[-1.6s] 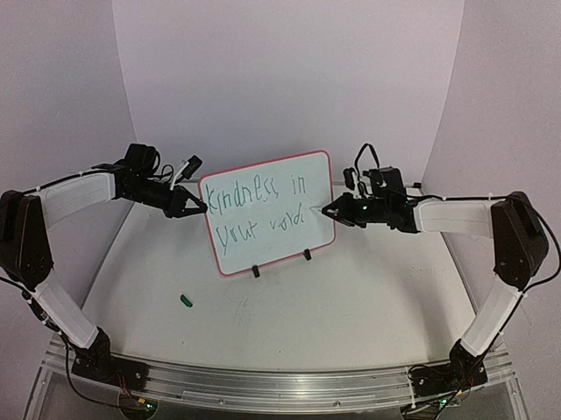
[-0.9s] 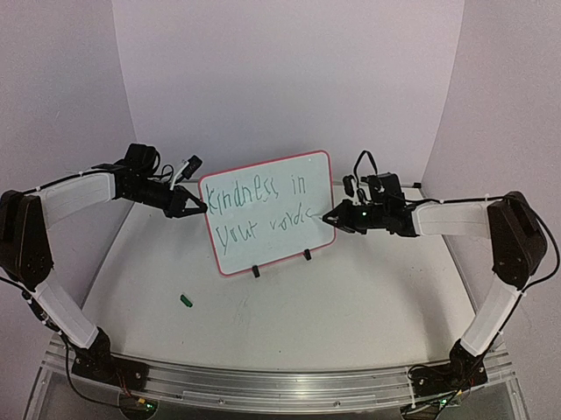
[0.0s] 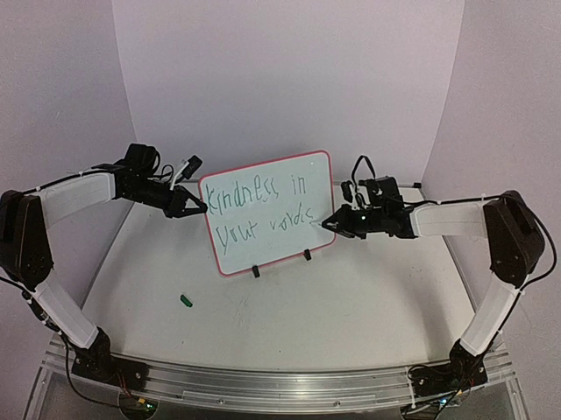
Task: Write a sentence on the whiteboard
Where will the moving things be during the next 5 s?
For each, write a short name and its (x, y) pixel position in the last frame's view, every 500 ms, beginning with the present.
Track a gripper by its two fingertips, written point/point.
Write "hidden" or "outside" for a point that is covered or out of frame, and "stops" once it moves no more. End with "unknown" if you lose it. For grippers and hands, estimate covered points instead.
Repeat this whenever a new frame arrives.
white marker pen: (330, 226) (335, 221) (337, 218) (336, 223) (336, 225) (344, 218) (356, 213) (366, 206) (373, 205) (373, 209) (371, 212)
left gripper: (207, 207)/(206, 210) (207, 207)/(206, 210) (207, 207)/(206, 210) (207, 207)/(206, 210) (207, 207)/(206, 210) (208, 209)/(207, 214) (210, 213)/(208, 218) (201, 212)/(200, 217) (181, 230)/(180, 234) (173, 265)/(171, 268) (182, 288)/(180, 291)
right gripper: (322, 223)/(323, 226) (326, 217)/(326, 221) (328, 215)/(329, 218) (327, 219)/(328, 223) (327, 221)/(327, 225) (335, 215)/(336, 218) (347, 209)/(348, 213) (358, 202)/(358, 206) (364, 201)/(364, 205) (363, 204)/(363, 208) (362, 207)/(362, 211)

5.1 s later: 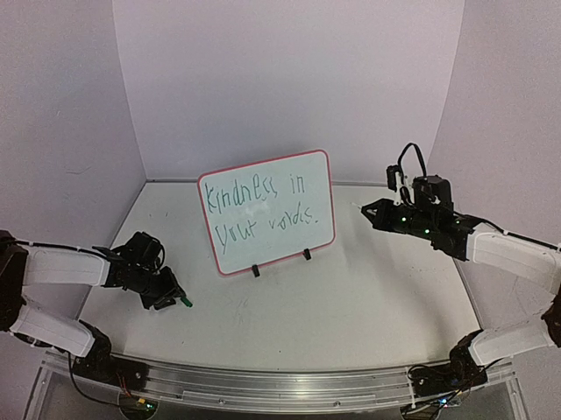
white marker pen: (371, 213) (371, 213) (372, 215) (372, 217) (371, 218) (341, 234) (282, 263) (235, 271) (224, 273) stops
green marker cap: (186, 300) (188, 301) (187, 303) (185, 305) (184, 306) (189, 291) (202, 261) (203, 253) stops
left gripper: (185, 294)/(182, 297) (188, 294)/(185, 297) (190, 296)/(184, 299) (189, 300)/(182, 302) (187, 302)/(181, 304) (192, 287)/(187, 290) (203, 255)/(201, 260) (204, 245)/(201, 251) stops
right gripper: (361, 208)/(361, 212) (362, 209)/(362, 212) (362, 211)/(362, 214) (363, 213)/(363, 217) (362, 214)/(362, 217) (334, 230)/(333, 234) (276, 261)/(275, 265) (229, 266)/(228, 270) (219, 267)/(217, 272) stops

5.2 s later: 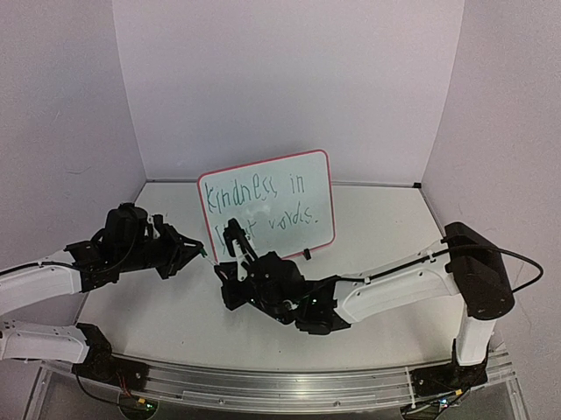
white marker pen: (220, 272) (215, 269) (211, 265) (208, 260) (204, 255) (199, 251) (213, 255) (241, 251) (271, 217) (258, 232) (250, 237)
green marker cap: (202, 251) (201, 249) (199, 247) (196, 244) (193, 240) (189, 238) (202, 241) (225, 235) (248, 205) (231, 224) (221, 234)
left gripper: (203, 244)/(201, 250) (201, 242)/(198, 249) (199, 240)/(196, 247) (196, 237)/(193, 243) (191, 233)/(189, 239) (187, 229)/(185, 237) (189, 227)/(183, 241) (198, 223)/(188, 242) (213, 218)/(212, 224) (218, 222)/(217, 229) (220, 224)/(218, 232)
right gripper: (216, 266)/(214, 270) (212, 261)/(209, 265) (208, 257)/(204, 261) (204, 252)/(200, 256) (199, 247)/(196, 250) (196, 244)/(192, 247) (210, 248)/(205, 251) (237, 245)/(233, 248) (264, 213)/(262, 217) (250, 227)/(249, 233) (241, 234)/(241, 240)

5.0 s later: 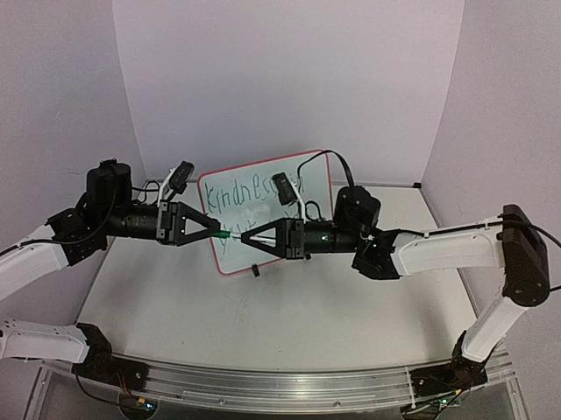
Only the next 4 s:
white marker pen: (250, 237) (249, 235) (246, 231) (259, 237) (272, 247) (291, 281) (299, 298) (298, 303) (298, 304)
green marker cap: (221, 234) (221, 233) (219, 229) (234, 233) (249, 243) (270, 281) (278, 296) stops
left gripper: (220, 224)/(218, 232) (219, 225)/(218, 233) (217, 221)/(217, 229) (218, 227)/(218, 234) (216, 233)/(216, 238) (195, 235)/(194, 239) (169, 227)/(168, 235) (139, 214)/(137, 226) (137, 225)/(139, 244)
right gripper: (241, 234)/(241, 240) (240, 232)/(240, 239) (238, 228)/(238, 234) (251, 233)/(251, 238) (265, 243)/(266, 248) (284, 276)/(286, 280) (321, 267)/(325, 275) (370, 231)/(377, 245) (400, 236)/(401, 260)

